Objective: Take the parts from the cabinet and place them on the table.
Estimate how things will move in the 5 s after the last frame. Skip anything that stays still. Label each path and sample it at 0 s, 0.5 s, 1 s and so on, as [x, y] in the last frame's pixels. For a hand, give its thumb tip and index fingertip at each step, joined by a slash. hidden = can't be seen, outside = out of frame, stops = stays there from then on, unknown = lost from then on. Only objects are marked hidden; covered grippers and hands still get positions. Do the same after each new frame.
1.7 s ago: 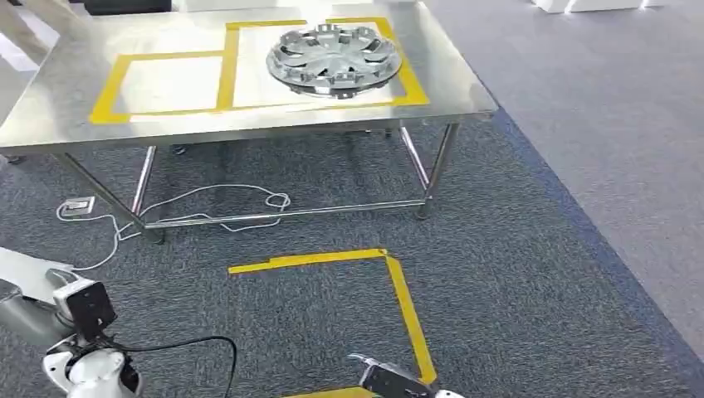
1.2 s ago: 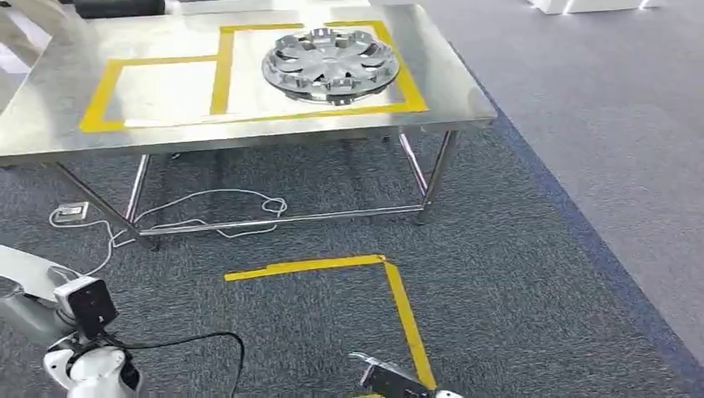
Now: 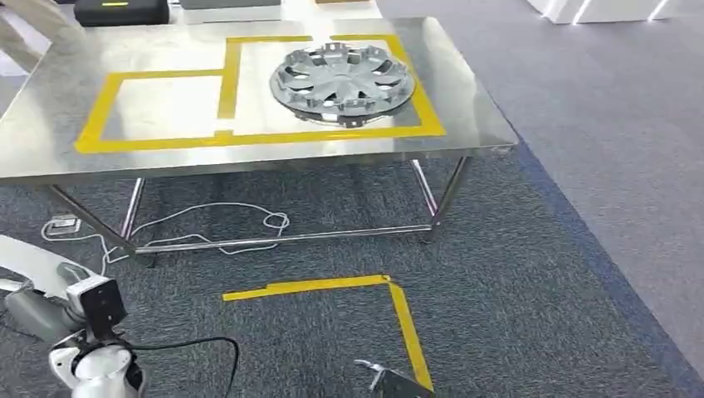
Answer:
white side mirror cover: [18, 264] [14, 270] [13, 271] [13, 269] [13, 267] [16, 265] [14, 263] [6, 269] [4, 275] [4, 277] [4, 281]
left robot hand: [59, 265]/[7, 277] [56, 268]/[10, 283] [56, 269]/[11, 285] [56, 267]/[12, 282] [57, 266]/[13, 280] [58, 263]/[13, 277] [51, 260]/[7, 273] [31, 261]/[1, 281] [20, 263]/[0, 290] [23, 261]/[0, 287] [11, 263]/[0, 291]

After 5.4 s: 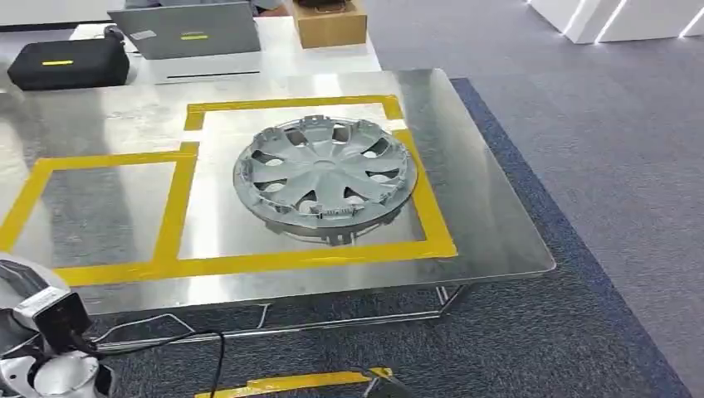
white side mirror cover: [3, 285] [3, 294] [4, 301] [4, 298] hidden hidden hidden hidden hidden hidden hidden
left robot hand: [1, 264]/[0, 295] [0, 279]/[0, 306] [0, 293]/[0, 316] [0, 300]/[0, 324] outside outside outside outside outside outside outside
right robot hand: [351, 368]/[381, 377] [351, 368]/[381, 377] [351, 368]/[381, 377] [350, 369]/[380, 378] [350, 370]/[379, 379] [355, 371]/[383, 380] [360, 379]/[387, 386] [366, 379]/[393, 385] [363, 382]/[390, 388] [359, 385]/[385, 390] [354, 384]/[380, 387]

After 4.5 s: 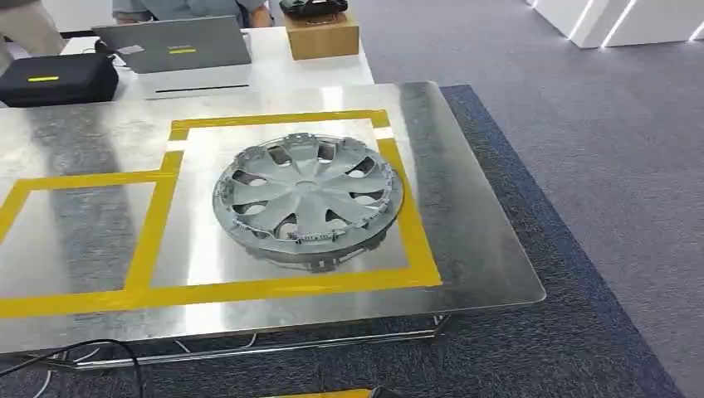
white side mirror cover: hidden hidden hidden hidden hidden [2, 212] hidden hidden hidden hidden [3, 295]
left robot hand: outside outside outside outside outside [43, 225]/[11, 224] outside outside [0, 253]/[0, 269] [0, 261]/[0, 279] [0, 268]/[0, 288]

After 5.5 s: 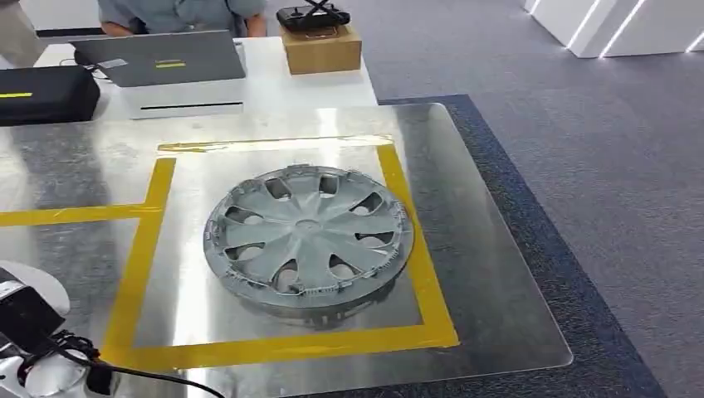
white side mirror cover: [5, 294] [11, 292] [11, 292] [11, 294] [15, 299] [22, 296] [23, 297] [16, 303] [7, 310] [4, 309] [57, 258]
left robot hand: [0, 267]/[0, 290] [0, 266]/[0, 291] [0, 266]/[0, 291] [0, 269]/[0, 294] [0, 282]/[0, 303] [0, 284]/[0, 304] [0, 290]/[0, 309] [0, 304]/[0, 319] [0, 324]/[0, 332] [0, 341]/[0, 341] [0, 361]/[0, 359]

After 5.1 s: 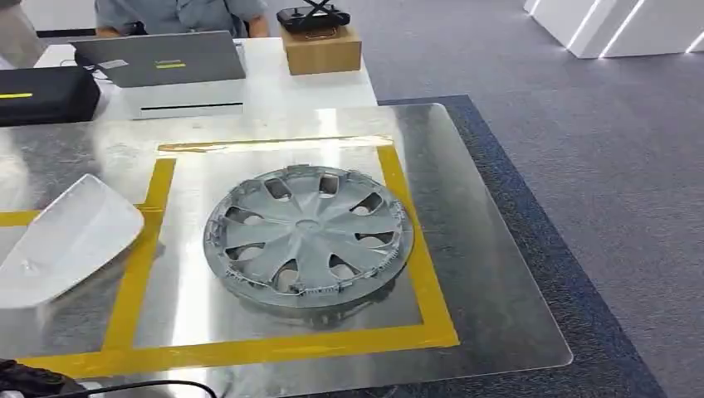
white side mirror cover: [70, 245] [64, 236] [60, 234] [60, 232] [61, 233] [64, 233] [69, 232] [71, 232] stops
left robot hand: [0, 365]/[0, 363] [0, 367]/[0, 363] [0, 360]/[0, 354] [44, 277]/[11, 265] [103, 247]/[72, 230] [145, 237]/[125, 217] [159, 232]/[141, 211] [175, 229]/[159, 209] [199, 223]/[185, 202] [208, 219]/[196, 198] [221, 214]/[211, 192]
right robot hand: outside outside outside [374, 382]/[399, 379] [392, 376]/[412, 367] [406, 368]/[423, 356] [408, 372]/[425, 360] [407, 385]/[427, 373] outside outside outside

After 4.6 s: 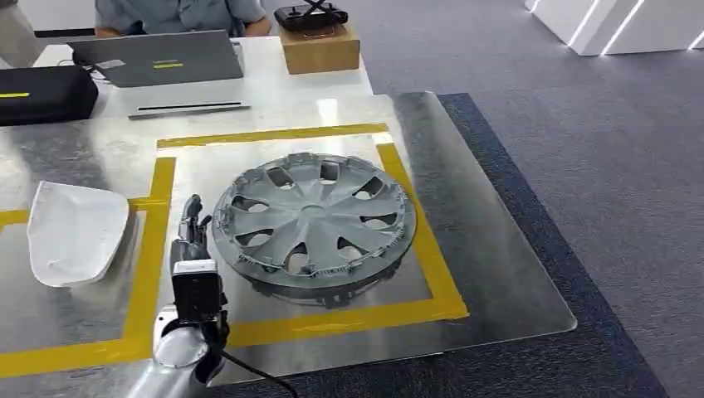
white side mirror cover: [76, 232] [75, 232] [76, 232] [75, 232] [75, 232] [75, 232] [75, 232] [75, 232] [80, 234] [85, 235] [56, 241]
left robot hand: [209, 218]/[197, 197] [224, 213]/[215, 190] [219, 216]/[206, 195] [215, 215]/[204, 194] [216, 213]/[205, 191] [222, 212]/[212, 191] [221, 215]/[212, 195] [215, 217]/[205, 196] [214, 219]/[203, 198] stops

